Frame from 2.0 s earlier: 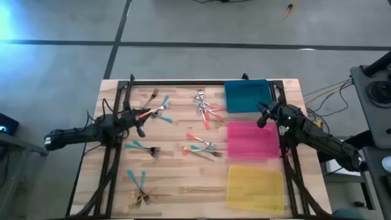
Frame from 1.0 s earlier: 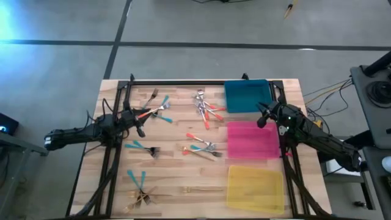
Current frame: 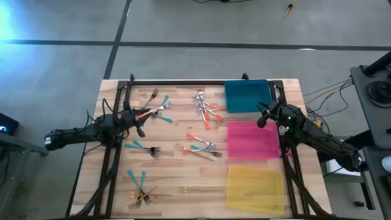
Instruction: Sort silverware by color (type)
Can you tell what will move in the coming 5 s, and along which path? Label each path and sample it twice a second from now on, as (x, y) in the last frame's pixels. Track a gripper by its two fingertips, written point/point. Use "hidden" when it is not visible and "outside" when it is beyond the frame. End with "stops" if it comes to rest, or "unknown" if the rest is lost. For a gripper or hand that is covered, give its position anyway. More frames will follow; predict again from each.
robot's right gripper: (256, 106)/(257, 104) (256, 106)/(257, 104) (256, 106)/(257, 104) (257, 101)/(259, 99) (256, 95)/(257, 94) (257, 92)/(258, 92) (245, 85)/(245, 84) (225, 90)/(227, 89) (216, 94)/(220, 90) (211, 106)/(214, 103) (209, 111)/(212, 108)

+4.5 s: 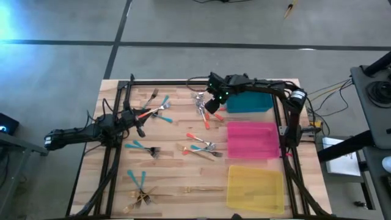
orange-handled fork: (209, 111) (209, 111) (209, 111) (210, 109) (217, 104) (224, 98) (233, 93) (247, 94) (243, 103) stops
robot's right gripper: (211, 106)/(214, 103) (209, 111)/(212, 108) (208, 111)/(211, 107) (206, 110)/(209, 107) (207, 108)/(207, 108) (206, 100)/(206, 100) (236, 87)/(236, 87) (244, 90)/(244, 90) (234, 95)/(236, 93) (205, 102)/(207, 100) (206, 102)/(209, 100)

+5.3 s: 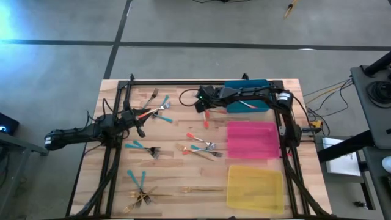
orange-handled fork: (206, 103) (206, 103) (206, 103) (206, 103) (206, 103) (205, 104) (210, 101) (226, 97) (244, 96) (247, 97) (248, 97)
robot's right gripper: (206, 101)/(209, 100) (204, 103)/(207, 102) (203, 104)/(206, 103) (203, 103)/(206, 102) (204, 105)/(207, 104) (203, 105)/(205, 104) (205, 100)/(205, 100) (235, 91)/(235, 91) (245, 95)/(245, 95) (235, 97)/(238, 95) (210, 114)/(212, 112)

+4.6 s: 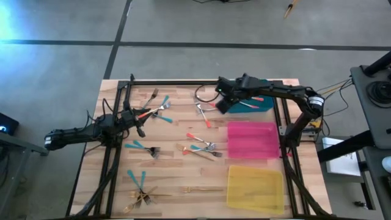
orange-handled fork: (203, 115) (203, 115) (203, 115) (203, 115) (203, 115) (203, 115) hidden (211, 117) (212, 116) stops
robot's right gripper: (225, 101)/(228, 99) (210, 115)/(212, 113) (205, 116)/(207, 114) (202, 116)/(206, 113) (202, 116)/(205, 114) (202, 118)/(205, 116) (203, 116)/(204, 116) (212, 102)/(212, 102) (224, 101)/(224, 101) (214, 110)/(218, 107) (210, 110)/(214, 108)

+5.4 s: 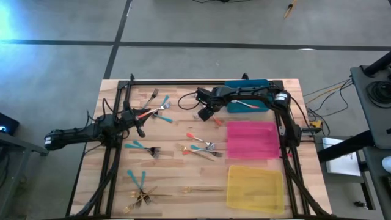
orange-handled fork: (211, 114) (211, 114) (211, 114) (210, 114) (210, 107) (239, 90) (243, 93) (247, 97) stops
robot's right gripper: (209, 110)/(212, 107) (208, 111)/(212, 108) (208, 115)/(211, 112) (211, 116)/(211, 116) (208, 104)/(208, 104) (239, 88)/(239, 88) (253, 92)/(253, 92) (251, 94)/(254, 91) (227, 116)/(229, 114) (200, 133)/(202, 131) (200, 144)/(202, 139)

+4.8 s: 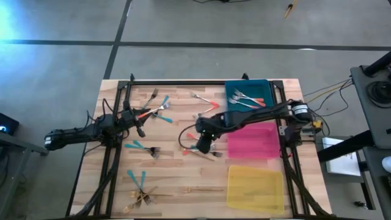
orange-handled fork: (200, 140) (200, 140) (200, 140) (200, 140) (200, 140) (200, 138) (199, 134) (208, 117) hidden (249, 92) (250, 94)
robot's right gripper: (200, 141)/(202, 137) (200, 145)/(202, 140) (200, 146)/(201, 141) (201, 143)/(202, 138) (203, 142)/(204, 137) (203, 141)/(204, 139) (203, 139)/(203, 138) (208, 121)/(208, 121) (242, 95)/(242, 95) (253, 94)/(253, 93) (236, 100)/(237, 99)

